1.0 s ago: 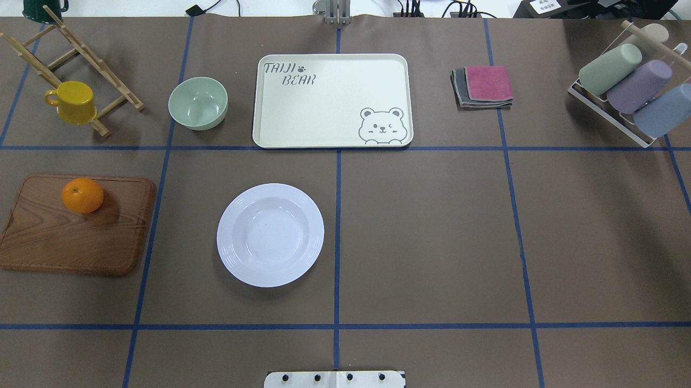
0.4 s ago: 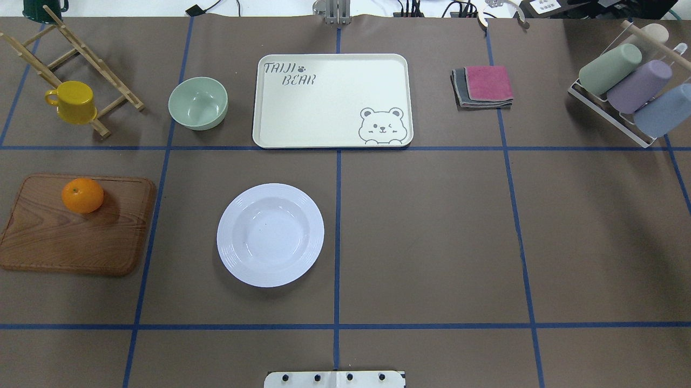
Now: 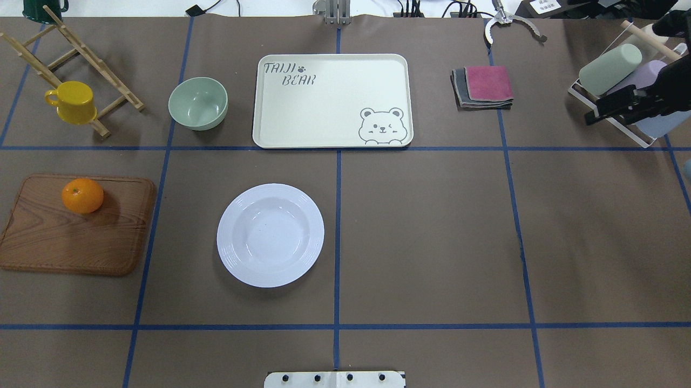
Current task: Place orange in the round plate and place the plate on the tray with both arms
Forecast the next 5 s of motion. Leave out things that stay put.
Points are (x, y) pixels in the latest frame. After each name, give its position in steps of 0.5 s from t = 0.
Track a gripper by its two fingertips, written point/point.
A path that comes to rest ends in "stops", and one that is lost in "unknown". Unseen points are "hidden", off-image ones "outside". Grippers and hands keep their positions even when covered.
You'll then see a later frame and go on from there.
orange: (82, 195) (82, 195) (82, 195) (82, 195) (82, 195) (89, 194) (97, 192) (170, 189) (237, 203) (253, 209) (277, 214)
robot's left gripper: outside (4, 159)/(47, 155) (33, 175)/(76, 171) (43, 180)/(83, 177) (61, 185)/(101, 181) (67, 190)/(105, 186) (84, 187)/(114, 183) (160, 185)/(192, 177) (223, 202)/(255, 192) (230, 211)/(264, 201) (226, 214)/(266, 202)
robot's right gripper: (583, 120)/(620, 120) (489, 141)/(522, 151) (417, 161)/(445, 180) (384, 174)/(408, 196) (380, 179)/(404, 200) (376, 183)/(400, 204) (358, 192)/(382, 212) (325, 200)/(350, 218) (314, 204)/(339, 218) (309, 225)/(336, 235) (301, 236)/(328, 245)

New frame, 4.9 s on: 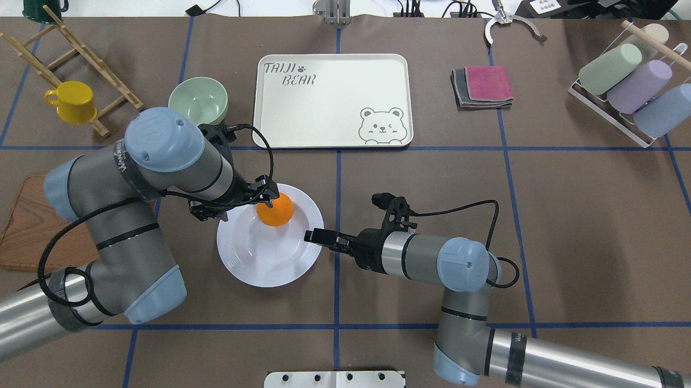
orange: (274, 209) (284, 233) (260, 227) (238, 218) (229, 194) (239, 143) (279, 107) (318, 91) (324, 84) stops
round white plate: (270, 235) (269, 235) (258, 232) (249, 227) (243, 204) (255, 153) (293, 115) (327, 98) (333, 91) (337, 93) (339, 97)
robot's left gripper: (228, 214)/(265, 203) (223, 213)/(264, 201) (222, 213)/(263, 201) (221, 211)/(262, 199) (199, 205)/(242, 195) (145, 184)/(189, 181) (110, 170)/(155, 170) (59, 162)/(105, 166) (45, 159)/(91, 165) (42, 157)/(88, 162) (35, 153)/(81, 160)
robot's right gripper: (303, 235)/(330, 244) (292, 237)/(318, 246) (288, 236)/(300, 241) (283, 232)/(284, 232) (277, 217)/(278, 217) (293, 158)/(294, 159) (325, 126)/(326, 127) (341, 112)/(342, 114) (346, 110)/(346, 111) (354, 103)/(361, 116) (358, 110)/(392, 132)

